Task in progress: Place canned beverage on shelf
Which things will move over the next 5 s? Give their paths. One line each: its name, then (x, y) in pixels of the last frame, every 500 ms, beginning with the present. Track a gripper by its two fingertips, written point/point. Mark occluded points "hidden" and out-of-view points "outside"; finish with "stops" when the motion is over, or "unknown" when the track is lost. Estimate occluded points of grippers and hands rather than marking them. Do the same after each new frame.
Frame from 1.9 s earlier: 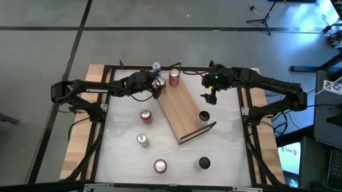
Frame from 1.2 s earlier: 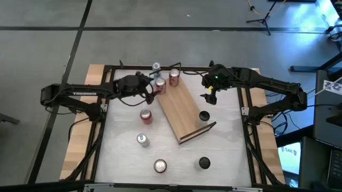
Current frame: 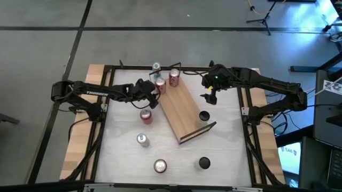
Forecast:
robot's left gripper: (156, 89)/(159, 94) (157, 87)/(159, 89) (156, 88)/(158, 91) (162, 90)/(163, 93) (162, 87)/(164, 89) (164, 90)/(166, 93) (168, 87)/(169, 89) (169, 76)/(171, 80) (164, 64)/(168, 70) (162, 61)/(167, 67) (163, 62)/(168, 70)

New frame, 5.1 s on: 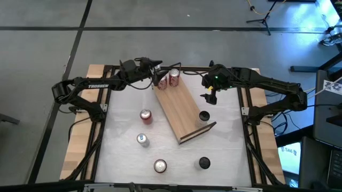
bright red soda can: (146, 117) (146, 117) (146, 117) (146, 117) (146, 117) (146, 117) (147, 117) (147, 117) (147, 117) (149, 115) (155, 108)
robot's left gripper: (163, 61)/(168, 70) (163, 62)/(166, 74) (159, 80)/(158, 94) (153, 93)/(153, 108) (146, 101)/(147, 115) (146, 106)/(147, 120) (147, 109)/(147, 122) (147, 109)/(148, 122) (147, 109)/(148, 122) (147, 112)/(147, 121) (153, 102)/(154, 112)

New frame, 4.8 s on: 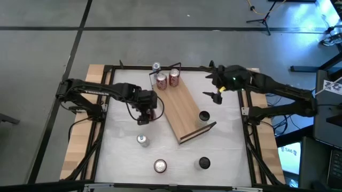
bright red soda can: (150, 113) (162, 101) (170, 97) (174, 95) stops
robot's left gripper: (150, 108)/(150, 117) (159, 93)/(160, 103) (173, 88)/(172, 97) (175, 89)/(175, 98) (176, 87)/(176, 98) (176, 86)/(176, 97) (171, 82)/(171, 93) (161, 73)/(161, 87) (155, 79)/(157, 92) (156, 83)/(158, 95) (156, 84)/(158, 95)
robot's right gripper: (203, 92)/(206, 78) (200, 92)/(203, 78) (197, 92)/(199, 79) (195, 94)/(197, 81) (195, 94)/(197, 81) (195, 94)/(197, 81) (194, 87)/(196, 74) (191, 86)/(191, 71) (179, 88)/(180, 75) (174, 94)/(175, 81) (173, 97)/(175, 85)

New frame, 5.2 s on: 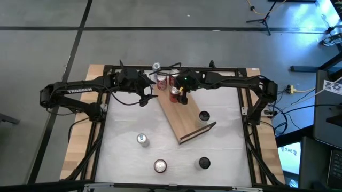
robot's left gripper: (156, 84)/(158, 95) (156, 84)/(158, 95) (156, 84)/(158, 95) (156, 84)/(158, 95) (156, 84)/(158, 95) (156, 84)/(158, 95) (156, 84)/(158, 95) (156, 84)/(158, 95) (156, 84)/(158, 95) (156, 84)/(158, 95) (156, 71)/(160, 82)
robot's right gripper: (173, 97)/(175, 85) (173, 96)/(175, 87) (175, 96)/(176, 87) (179, 92)/(181, 83) (179, 92)/(180, 83) (178, 92)/(180, 83) (178, 93)/(180, 83) (179, 93)/(180, 83) (179, 94)/(180, 82) (180, 92)/(182, 81) (185, 86)/(188, 74)

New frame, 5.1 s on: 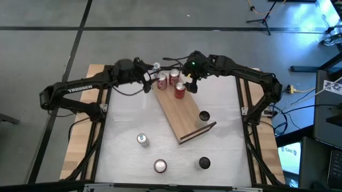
slim silver and blue can: (157, 71) (157, 71) (157, 71) (157, 71) (157, 71) (157, 71) (156, 71) (156, 71) (156, 70) (154, 67) (151, 63)
robot's left gripper: (155, 66)/(160, 78) (145, 49)/(151, 59) (147, 51)/(151, 60) (149, 56)/(151, 65) (152, 61)/(153, 71) (154, 62)/(155, 72) (155, 62)/(156, 72) (157, 62)/(158, 72) (158, 64)/(159, 73) (159, 65)/(159, 71) (156, 61)/(157, 67)

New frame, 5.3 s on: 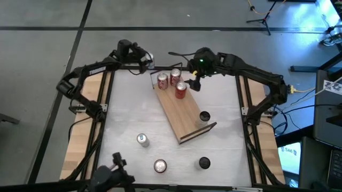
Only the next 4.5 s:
slim silver and blue can: (150, 61) (151, 65) (155, 71) (167, 85) (179, 98) (180, 101) stops
robot's left gripper: (150, 54)/(152, 60) (139, 45)/(143, 52) (153, 64)/(155, 72) (169, 85)/(171, 92) (181, 91)/(184, 98) (179, 93)/(183, 99) (176, 95)/(181, 102) (177, 96)/(182, 104) stops
robot's right gripper: (185, 81)/(188, 69) (197, 84)/(200, 71) (199, 90)/(201, 76) (195, 93)/(196, 81) stops

